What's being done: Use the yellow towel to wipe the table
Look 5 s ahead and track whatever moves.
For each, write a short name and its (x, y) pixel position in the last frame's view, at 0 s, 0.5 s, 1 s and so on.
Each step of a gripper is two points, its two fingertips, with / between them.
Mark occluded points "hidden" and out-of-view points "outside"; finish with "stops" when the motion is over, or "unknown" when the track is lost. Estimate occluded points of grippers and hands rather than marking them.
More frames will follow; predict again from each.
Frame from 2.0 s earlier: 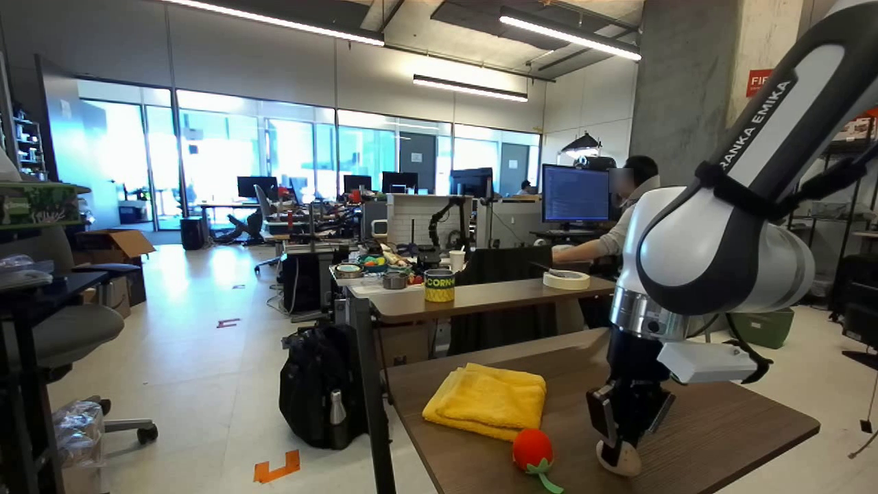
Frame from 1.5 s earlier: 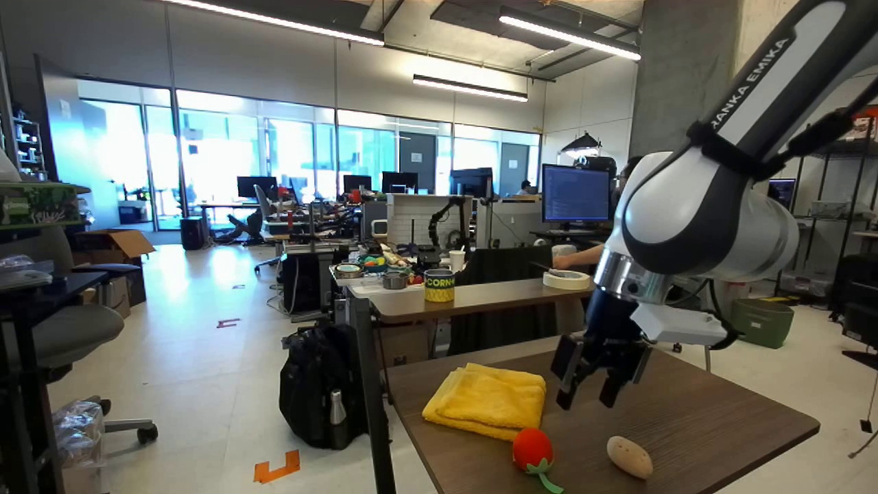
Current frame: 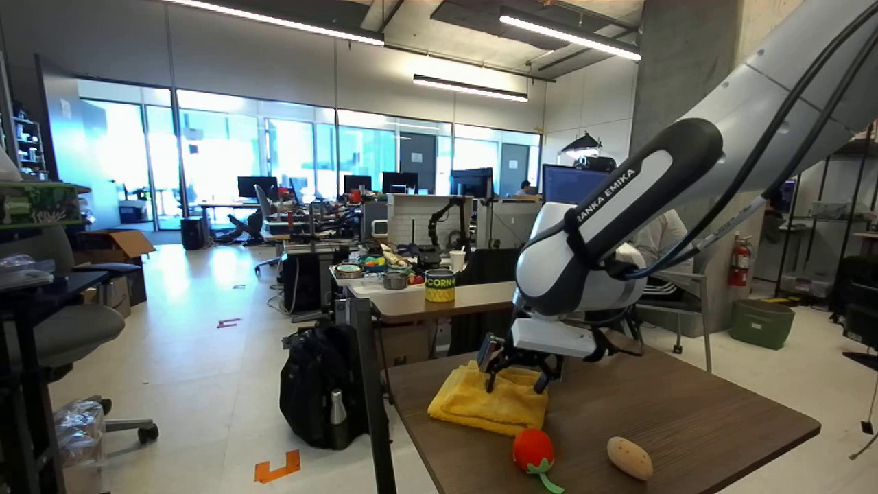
yellow towel: (491, 397) (600, 374) (632, 369) (616, 372) (598, 374) (633, 372) (640, 377) (633, 370) (614, 355) (555, 365) (523, 370)
gripper: (536, 394)/(490, 388) (641, 380)/(595, 373) (701, 383)/(653, 375) (608, 396)/(562, 387) (647, 383)/(600, 377) (679, 383)/(631, 378) (686, 382)/(638, 385) (674, 377)/(627, 375) (662, 368)/(620, 355) (604, 374)/(564, 358) (548, 389)/(507, 373)

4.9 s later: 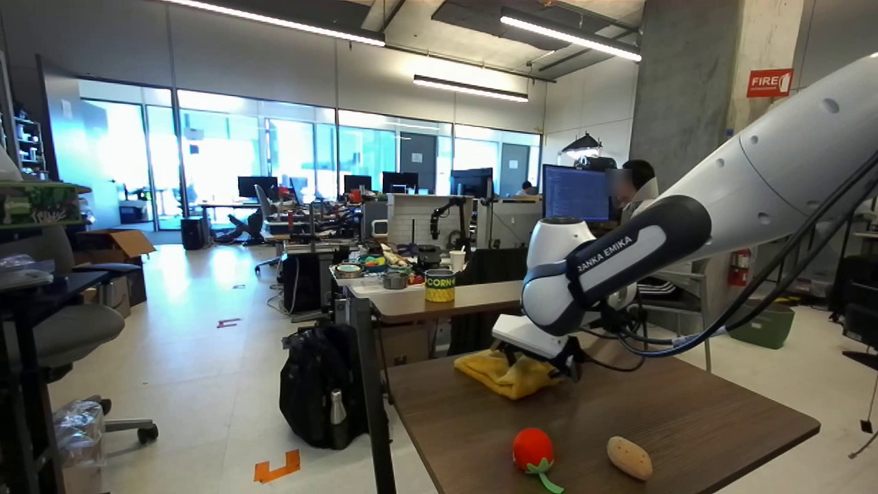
yellow towel: (512, 372) (558, 363) (663, 358) (677, 377) (697, 408) (673, 396) (641, 366) (630, 357) (628, 355) (625, 353) (599, 363)
gripper: (552, 387)/(511, 371) (604, 380)/(563, 367) (711, 371)/(663, 368) (722, 377)/(675, 383) (730, 401)/(689, 418) (711, 395)/(665, 403) (689, 369)/(643, 365) (634, 375)/(592, 364) (578, 385)/(536, 372) (645, 372)/(604, 358) (685, 375)/(640, 365)

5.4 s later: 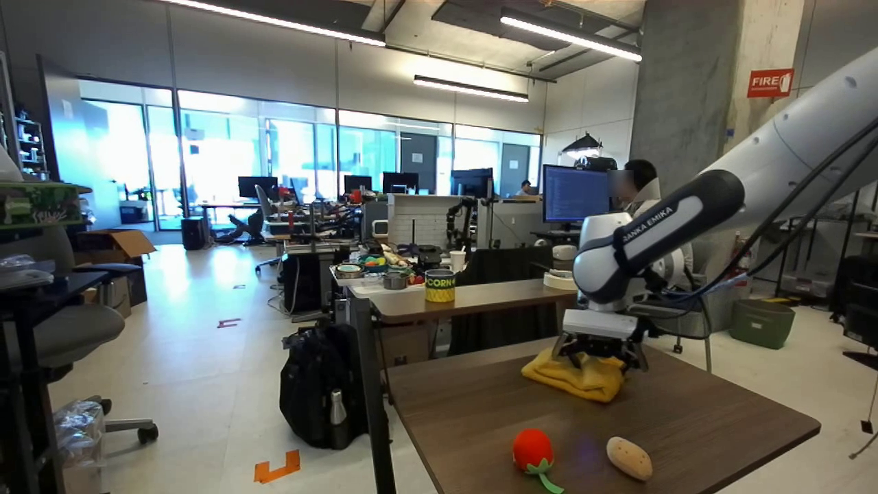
yellow towel: (575, 373) (569, 385) (615, 376) (636, 376) (617, 390) (597, 388) (574, 386) (549, 386) (525, 386) (542, 377) (546, 375)
gripper: (621, 387)/(575, 379) (582, 406)/(532, 404) (660, 368)/(613, 367) (690, 379)/(641, 379) (656, 392)/(608, 395) (646, 388)/(599, 388) (586, 407)/(540, 407) (523, 419)/(474, 424) (557, 392)/(511, 392) (619, 378)/(575, 374) (587, 380)/(543, 377)

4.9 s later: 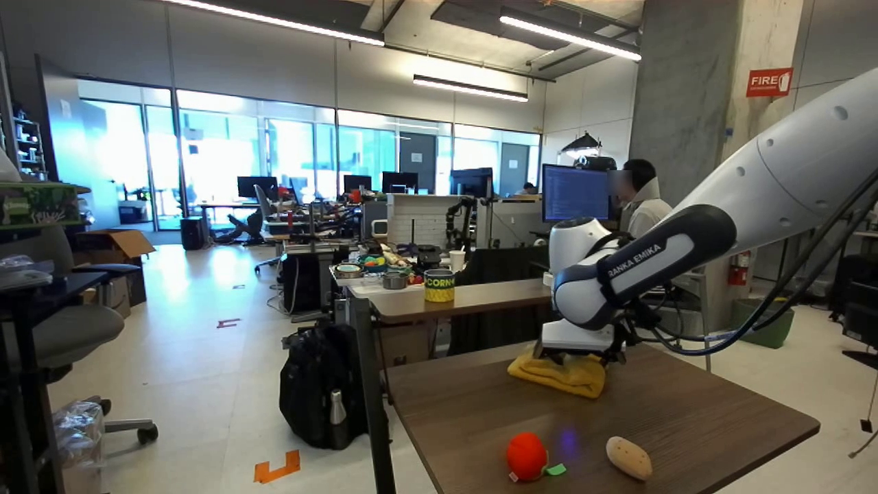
yellow towel: (560, 370) (507, 386) (530, 383) (559, 379) (587, 375) (587, 377) (589, 365) (595, 355) (565, 371) (591, 389) (658, 388)
gripper: (601, 377)/(558, 374) (552, 390)/(507, 388) (592, 381)/(549, 376) (651, 377)/(605, 377) (635, 363)/(588, 368) (620, 375)/(573, 378) (617, 381)/(573, 372) (634, 373)/(594, 357) (586, 388)/(543, 375) (631, 410)/(580, 404) (708, 398)/(655, 394)

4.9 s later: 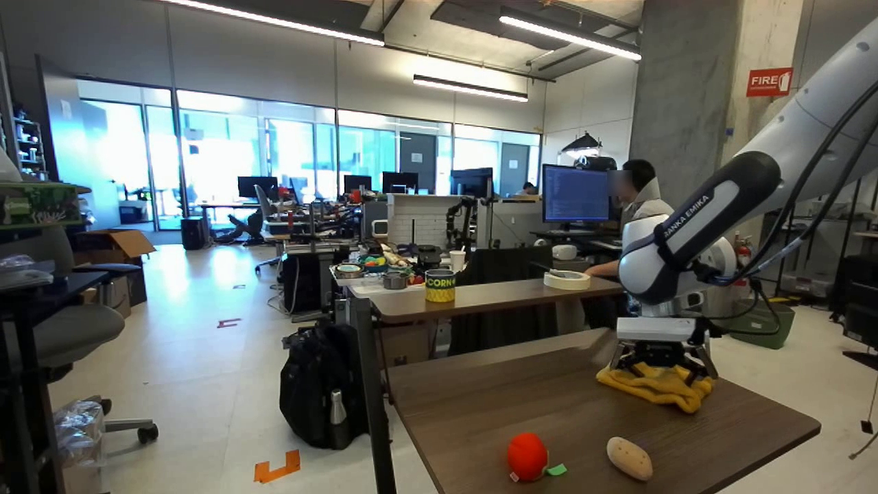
yellow towel: (657, 384) (659, 399) (655, 407) (639, 392) (630, 377) (616, 376) (603, 375) (601, 373) (532, 395) (495, 413) (577, 379)
gripper: (693, 399)/(640, 394) (719, 405)/(664, 406) (687, 419)/(631, 427) (681, 400)/(629, 397) (652, 392)/(604, 387) (596, 402)/(549, 395) (622, 396)/(577, 385) (633, 393)/(588, 383) (564, 412)/(515, 405) (531, 420)/(480, 428) (609, 373)/(566, 383)

